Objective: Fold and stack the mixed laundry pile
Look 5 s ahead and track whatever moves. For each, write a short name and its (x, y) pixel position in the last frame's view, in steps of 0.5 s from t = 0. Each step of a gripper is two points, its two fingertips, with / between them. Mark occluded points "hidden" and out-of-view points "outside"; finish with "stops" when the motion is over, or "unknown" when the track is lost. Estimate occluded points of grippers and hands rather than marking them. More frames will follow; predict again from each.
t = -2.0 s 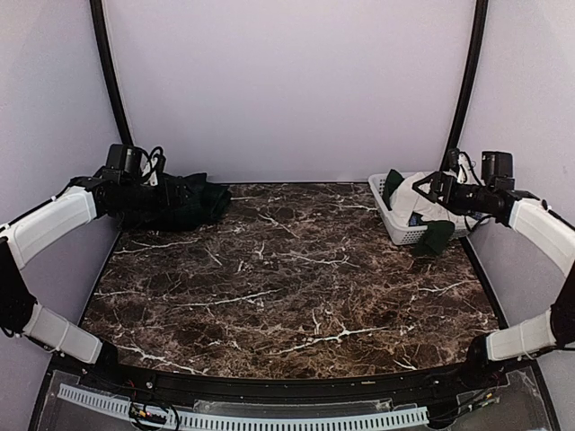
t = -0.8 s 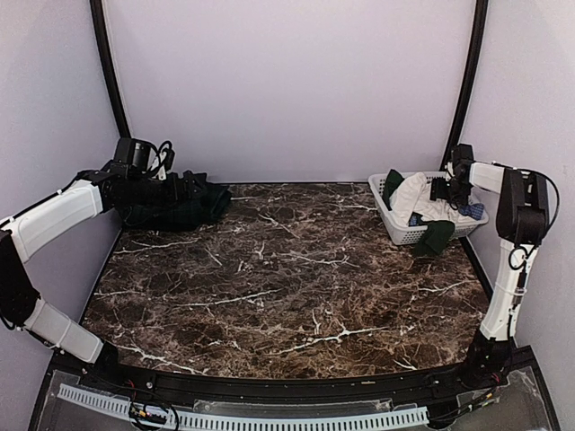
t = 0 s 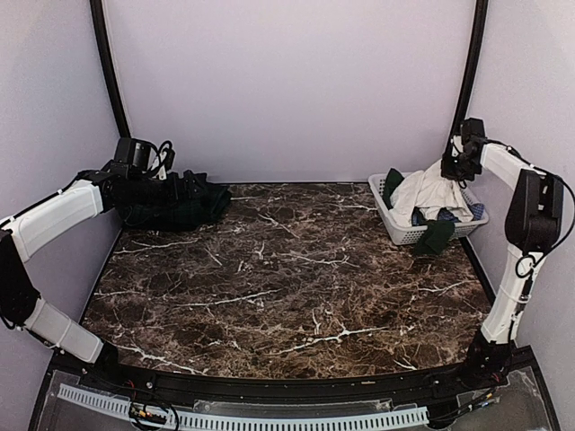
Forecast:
white shirt with green sleeves: (425, 200) (410, 165) (373, 144) (325, 142) (296, 282) stops
robot's left gripper: (181, 203)/(207, 191) (178, 196)/(204, 184) (177, 194)/(203, 181) (174, 188)/(200, 175) (174, 185)/(201, 173) (213, 246)/(239, 248) (231, 336)/(246, 346) (227, 348)/(253, 361) (225, 329)/(230, 329) (217, 301)/(238, 305) (228, 351)/(251, 369)
robot's right gripper: (444, 173)/(445, 174) (409, 105)/(410, 105) (383, 54)/(384, 54) (339, 23)/(339, 23) (342, 145)/(361, 150) (317, 252)/(333, 246) (309, 322)/(320, 311) (296, 342)/(312, 327) (300, 333)/(313, 324) (332, 306)/(348, 303) (330, 306)/(352, 300)

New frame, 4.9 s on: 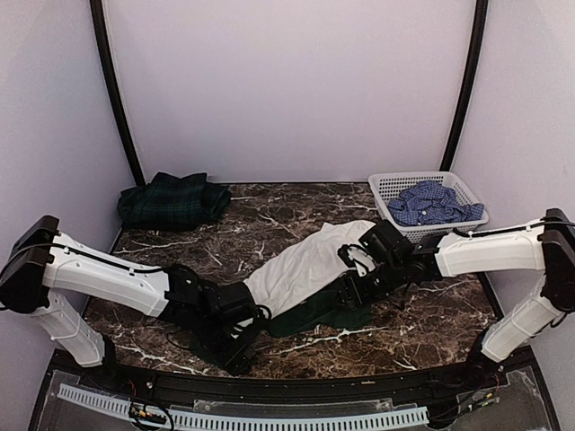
white shirt with green sleeves: (295, 286) (293, 283) (283, 279) (272, 282) (273, 283) (273, 283) (272, 283) (268, 288) (265, 295) stops
robot's left gripper: (225, 351)/(249, 370) (224, 329)/(224, 329) (193, 258)/(194, 258) (176, 257)/(178, 256) (231, 243)/(254, 249) (329, 286)/(348, 301) (359, 297)/(374, 311) (335, 310)/(335, 311) (220, 253)/(220, 253) (192, 256)/(212, 251) (245, 280)/(266, 287)
robot's right gripper: (331, 305)/(352, 299) (324, 310)/(345, 306) (349, 283)/(373, 284) (366, 272)/(385, 273) (374, 260)/(394, 263) (391, 243)/(409, 249) (395, 240)/(412, 247) (394, 240)/(410, 247) (377, 251)/(393, 254) (352, 277)/(368, 274) (339, 306)/(359, 300)

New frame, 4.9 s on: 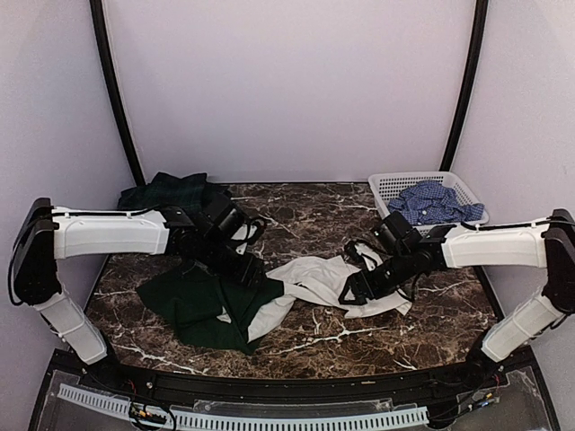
white shirt with green sleeves: (264, 298) (264, 298) (270, 291) (273, 289) (276, 288) (275, 289) (274, 289) (275, 289) (275, 288) stops
robot's left gripper: (244, 276)/(266, 282) (236, 285)/(247, 288) (198, 244)/(199, 244) (186, 237)/(187, 237) (177, 228)/(178, 228) (175, 231)/(176, 231) (177, 234)/(177, 234) (177, 232)/(178, 232) (204, 252)/(205, 252) (224, 310)/(241, 322) (193, 295)/(206, 296)
robot's right gripper: (340, 302)/(359, 296) (345, 310)/(361, 304) (382, 262)/(382, 262) (400, 246)/(401, 246) (384, 236)/(404, 235) (356, 302)/(370, 297) (352, 327)/(369, 319) (359, 333)/(373, 326) (368, 294)/(368, 293) (396, 254)/(397, 254) (405, 248)/(405, 248)

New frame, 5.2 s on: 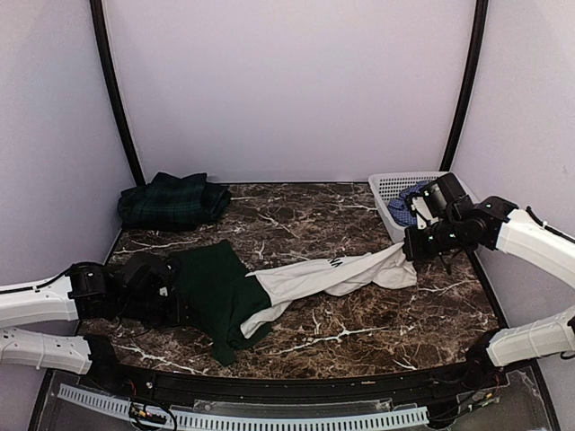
white shirt with green sleeves: (279, 287) (279, 287) (279, 287) (279, 287) (279, 287) (285, 251) (294, 212) (301, 190) (293, 198) (284, 172) (287, 177)
robot's left gripper: (187, 319)/(198, 316) (199, 316)/(209, 312) (200, 318)/(210, 313) (203, 316)/(213, 311) (205, 305)/(206, 304) (179, 202)/(180, 201) (148, 129)/(148, 129) (104, 89)/(104, 88) (126, 65)/(126, 64) (107, 38)/(108, 38) (60, 16)/(60, 15)
robot's right gripper: (405, 249)/(405, 249) (405, 249)/(405, 249) (404, 249)/(405, 249) (404, 250)/(404, 250) (404, 250)/(404, 250) (414, 190)/(414, 190) (441, 137)/(442, 137) (491, 97)/(492, 97) (462, 84)/(463, 84) (466, 70)/(467, 70) (524, 53)/(524, 52)

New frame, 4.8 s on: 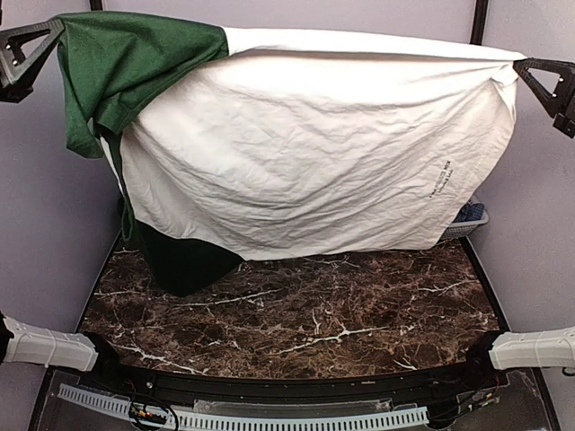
white shirt with green sleeves: (286, 149) (290, 235) (285, 299) (285, 302) stops
robot's left gripper: (68, 23)/(68, 23) (124, 59)/(124, 58) (189, 211)/(189, 211) (195, 214)/(195, 213) (175, 205)/(191, 192) (175, 230)/(191, 219) (181, 255)/(192, 250) (186, 259)/(199, 254) (185, 256)/(186, 256) (170, 257)/(171, 257) (155, 265)/(171, 259)
robot's right gripper: (510, 61)/(510, 61) (448, 94)/(448, 94) (373, 213)/(373, 213) (360, 208)/(361, 208) (358, 206)/(375, 198) (375, 204)/(391, 197) (355, 207)/(368, 202) (342, 224)/(352, 221) (343, 245)/(354, 241) (355, 249)/(367, 245) (359, 245)/(373, 241)

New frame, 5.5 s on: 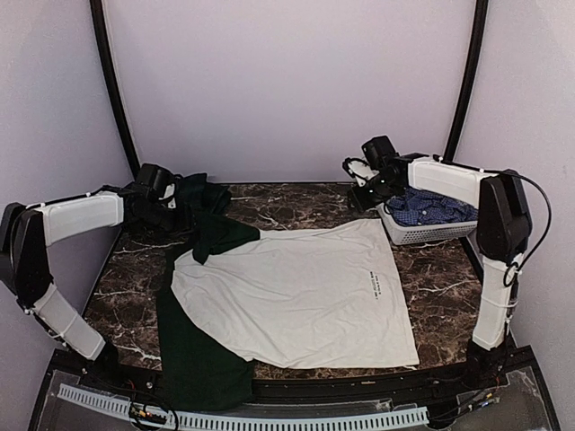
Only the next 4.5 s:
white laundry basket: (427, 208) (427, 208) (428, 208) (429, 207) (429, 207) (429, 207) (429, 207) (428, 201) (419, 187) (419, 186)
blue checked shirt: (434, 206) (434, 206) (434, 205) (436, 205) (436, 205) (436, 205) (436, 205) (432, 199) (423, 184) (422, 183)
robot's left gripper: (183, 231)/(200, 225) (190, 240)/(208, 235) (198, 224)/(215, 218) (197, 232)/(214, 226) (197, 232)/(214, 226) (196, 228)/(213, 222) (197, 225)/(214, 218) stops
robot's right gripper: (349, 207)/(362, 201) (351, 216)/(362, 208) (354, 216)/(364, 208) (352, 223)/(362, 214) (353, 229)/(362, 218) (356, 208)/(370, 194) (402, 231)/(424, 230) (421, 241)/(441, 243) (418, 219)/(436, 218) (395, 209)/(411, 210)

